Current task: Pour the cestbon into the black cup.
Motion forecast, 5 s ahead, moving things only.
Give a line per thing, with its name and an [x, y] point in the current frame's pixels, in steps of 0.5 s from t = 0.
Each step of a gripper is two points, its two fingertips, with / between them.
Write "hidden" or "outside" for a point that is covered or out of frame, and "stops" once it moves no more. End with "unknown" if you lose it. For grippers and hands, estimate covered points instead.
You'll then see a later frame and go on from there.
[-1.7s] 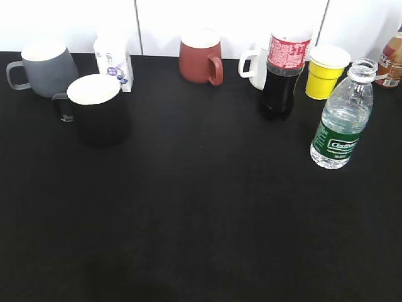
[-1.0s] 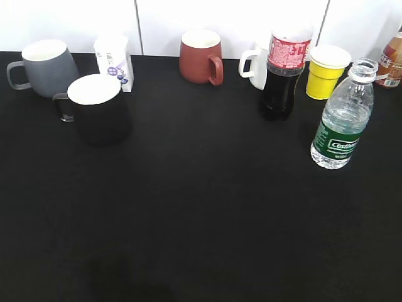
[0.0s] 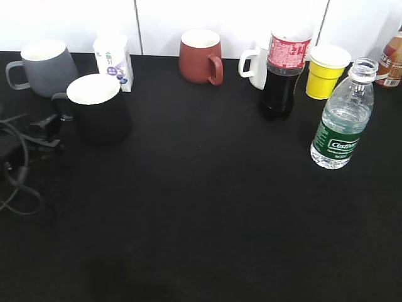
black mug with white interior: [97, 110] [98, 108] [99, 95] [118, 75] [146, 80] [145, 78] [144, 74] [144, 74] [144, 74] [190, 100] [266, 115]
green-label Cestbon water bottle: [344, 116] [344, 116] [344, 116] [344, 116] [344, 116] [344, 116] [344, 116] [344, 116] [343, 112] [356, 79] [374, 29]
robot's left gripper: [26, 122]/[52, 121] [41, 107]/[66, 107] [77, 90]/[80, 90] [124, 50]/[127, 51] [127, 53]/[130, 54] [127, 47]/[130, 49] [126, 47]/[129, 48] [126, 47]/[129, 48] [126, 47]/[129, 48] [136, 52]/[139, 53] [258, 71]/[262, 73]
robot's right gripper: outside outside outside outside outside outside [353, 149]/[391, 140] [324, 158]/[358, 152] [313, 120]/[342, 112] [311, 113]/[334, 106] [340, 36]/[370, 1]

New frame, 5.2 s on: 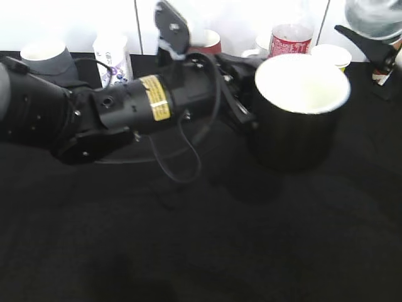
black mug with white interior: [296, 112] [305, 123] [306, 135] [307, 137] [306, 138] [287, 120] [231, 90] [167, 94] [114, 98] [117, 104] [117, 105]
green-label Cestbon water bottle: [379, 9] [377, 20] [376, 20] [375, 21] [381, 13] [382, 11] [379, 17] [380, 18] [380, 19] [381, 20] [378, 63]
robot's left gripper: [271, 66]/[275, 68] [281, 77]/[285, 79] [284, 85]/[288, 88] [284, 86]/[288, 89] [284, 87]/[288, 90] [277, 85]/[281, 87] [173, 37]/[176, 39] [79, 46]/[83, 47] [82, 82]/[85, 82] [87, 94]/[97, 96] [51, 98]/[71, 102]
robot's right gripper: [342, 24]/outside [345, 25]/outside [347, 22]/outside [353, 14]/outside [357, 9]/outside [344, 8]/outside [347, 5]/[373, 0] [347, 8]/[373, 3] [347, 8]/[373, 3] [347, 8]/[373, 3] [343, 70]/[371, 63]

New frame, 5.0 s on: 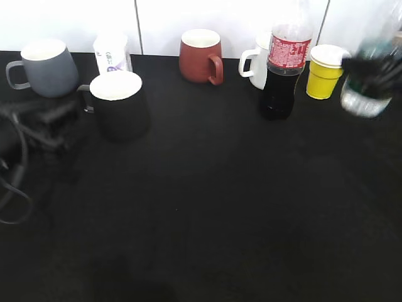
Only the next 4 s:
green-label Cestbon water bottle: [379, 60] [356, 91] [352, 99] stops
robot's left gripper: [51, 110]/[71, 112] [51, 69]/[70, 75] [51, 69]/[70, 75] [58, 114]/[77, 120] outside outside outside stops
robot's right gripper: [346, 62]/[375, 55] [322, 110]/[346, 105] [318, 124]/[351, 119] [365, 129]/outside outside outside stops

